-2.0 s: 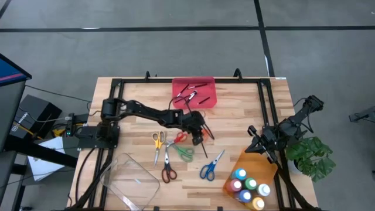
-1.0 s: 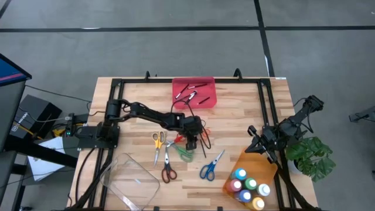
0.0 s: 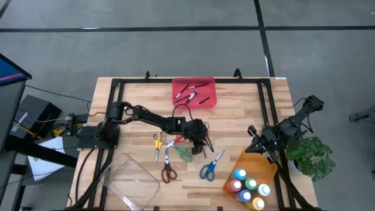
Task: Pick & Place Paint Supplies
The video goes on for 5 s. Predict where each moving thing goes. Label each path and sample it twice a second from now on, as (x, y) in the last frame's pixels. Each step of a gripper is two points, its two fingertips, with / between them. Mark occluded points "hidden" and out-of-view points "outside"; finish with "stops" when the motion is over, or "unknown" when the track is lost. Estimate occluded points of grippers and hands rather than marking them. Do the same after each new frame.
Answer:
thin black paintbrush: (202, 146) (197, 148) (202, 144) (203, 142) (203, 141) (204, 140) (206, 134) (212, 122) (193, 92) (146, 71) (134, 67)
robot's left gripper: (206, 142)/(206, 147) (198, 144)/(199, 149) (198, 132)/(199, 137) (197, 133)/(197, 137) (193, 136)/(193, 141) (190, 137)/(190, 138) (191, 137)/(191, 137) (199, 127)/(199, 127) (189, 106)/(189, 106) (149, 97)/(149, 97) (140, 96)/(140, 96)

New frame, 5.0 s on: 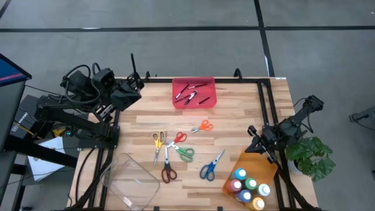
thin black paintbrush: (134, 67) (176, 59) (185, 76) (193, 92) (196, 100) stops
robot's left gripper: (140, 96)/(140, 96) (170, 74)/(170, 74) (185, 88)/(185, 88) (187, 101)/(187, 101) (186, 99)/(188, 100) (185, 95)/(189, 99) (149, 116)/(156, 119) (150, 125)/(159, 128) (147, 133)/(155, 134) (148, 136)/(156, 137) (148, 137)/(151, 137)

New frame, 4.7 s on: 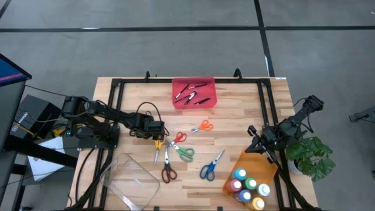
yellow scissors: (158, 144) (159, 144) (164, 139) (169, 114) (171, 111) (159, 137) (150, 158) (141, 163) (135, 173) (138, 181) (138, 184)
robot's left gripper: (147, 137)/(155, 139) (150, 135)/(151, 135) (155, 130)/(156, 130) (162, 110)/(162, 109) (165, 106)/(166, 106) (167, 126)/(167, 126) (158, 148)/(158, 149) (150, 151)/(149, 151) (145, 166)/(145, 167) (151, 178)/(151, 178) (148, 181)/(148, 181)

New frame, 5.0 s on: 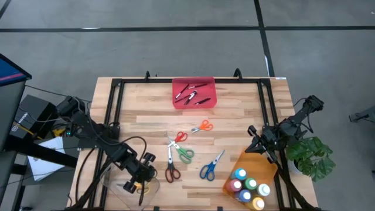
robot's left gripper: (148, 181)/(148, 181) (148, 178)/(148, 179) (149, 178)/(148, 179) (148, 179)/(147, 181) (164, 163)/(163, 166) (193, 113)/(193, 113) (206, 127)/(206, 127) (204, 147)/(204, 147) (214, 168)/(214, 169) (231, 141)/(231, 141) (205, 145)/(205, 145)

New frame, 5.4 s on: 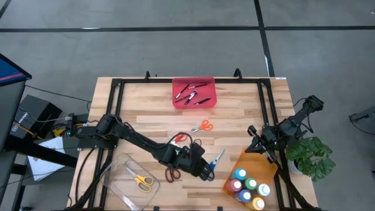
robot's left gripper: (206, 161)/(208, 163) (203, 162)/(208, 168) (201, 168)/(204, 173) (200, 168)/(202, 171) (199, 168)/(200, 169) (201, 162)/(201, 162) (195, 159)/(195, 159) (200, 159)/(200, 159) (200, 160)/(200, 160) (207, 166)/(207, 166) (201, 161)/(203, 163)

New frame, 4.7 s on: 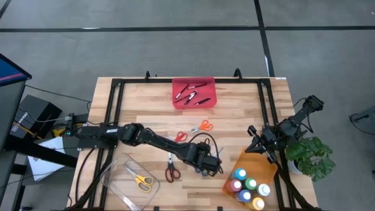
blue scissors: (207, 163) (207, 163) (208, 163) (208, 163) (205, 154) (174, 162) (130, 188) (130, 187) stops
robot's left gripper: (202, 164)/(202, 164) (198, 163)/(202, 166) (190, 168)/(193, 170) (193, 168)/(193, 168) (194, 157)/(195, 157) (160, 161)/(160, 162) (124, 174)/(124, 175) (114, 177)/(114, 178) (120, 173)/(120, 173) stops

